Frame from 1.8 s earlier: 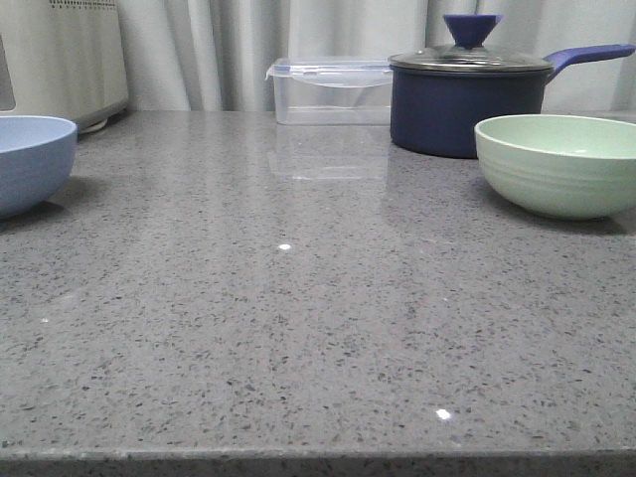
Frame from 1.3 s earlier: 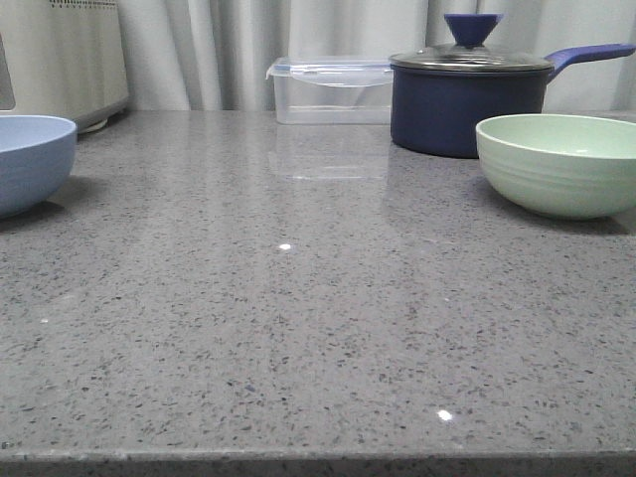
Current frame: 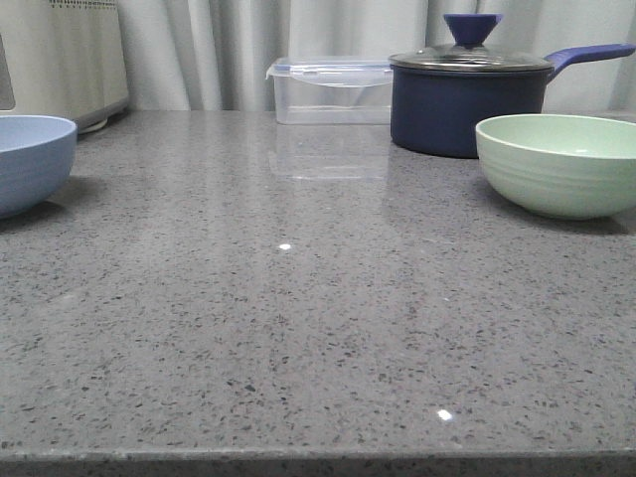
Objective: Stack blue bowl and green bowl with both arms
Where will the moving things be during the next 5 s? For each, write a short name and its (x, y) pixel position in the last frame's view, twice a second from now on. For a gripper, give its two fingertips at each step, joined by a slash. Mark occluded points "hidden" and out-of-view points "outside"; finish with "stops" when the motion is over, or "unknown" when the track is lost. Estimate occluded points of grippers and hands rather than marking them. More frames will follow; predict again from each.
green bowl: (568, 165) (568, 165) (568, 165) (568, 165) (569, 162) (535, 149) (386, 130) (331, 168) (328, 173) stops
robot's right gripper: outside outside outside outside outside outside (434, 117)/(437, 117) (397, 139)/(414, 141) (417, 72)/(438, 76) (497, 104)/(497, 104) (474, 166)/(474, 166)

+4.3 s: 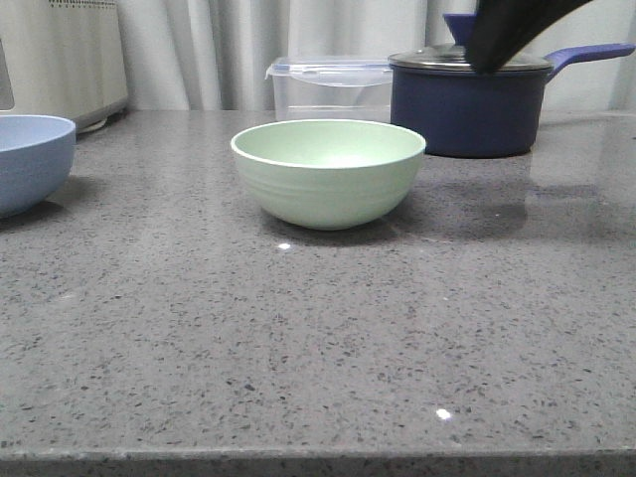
blue bowl: (0, 166) (0, 166) (0, 166) (0, 166) (0, 166) (0, 166) (2, 166) (17, 139) (93, 79) (204, 65) (253, 94)
robot's left gripper: outside outside outside outside outside outside outside outside outside outside (252, 13)/(255, 12)
robot's right gripper: (480, 57)/(484, 58) (493, 152)/(493, 152) (435, 194)/(435, 194) (420, 189)/(420, 189) stops

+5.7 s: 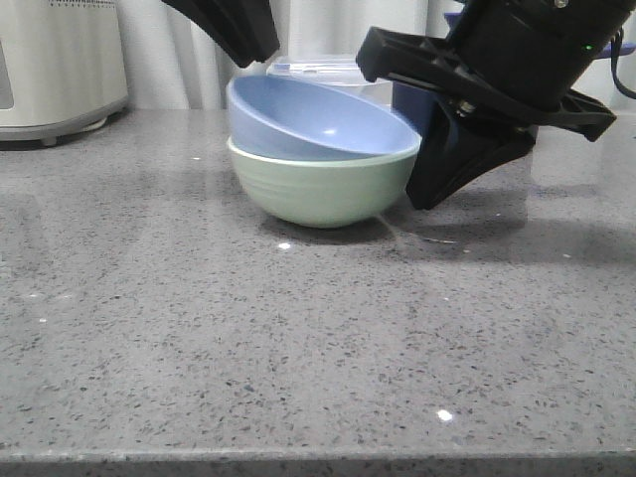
robot's left gripper: (268, 10)/(281, 5) (254, 16)/(279, 6) outside outside outside outside outside outside outside outside outside
robot's right gripper: (420, 189)/(420, 189) (421, 190)/(421, 190) (460, 107)/(460, 107) outside outside outside outside outside outside outside outside

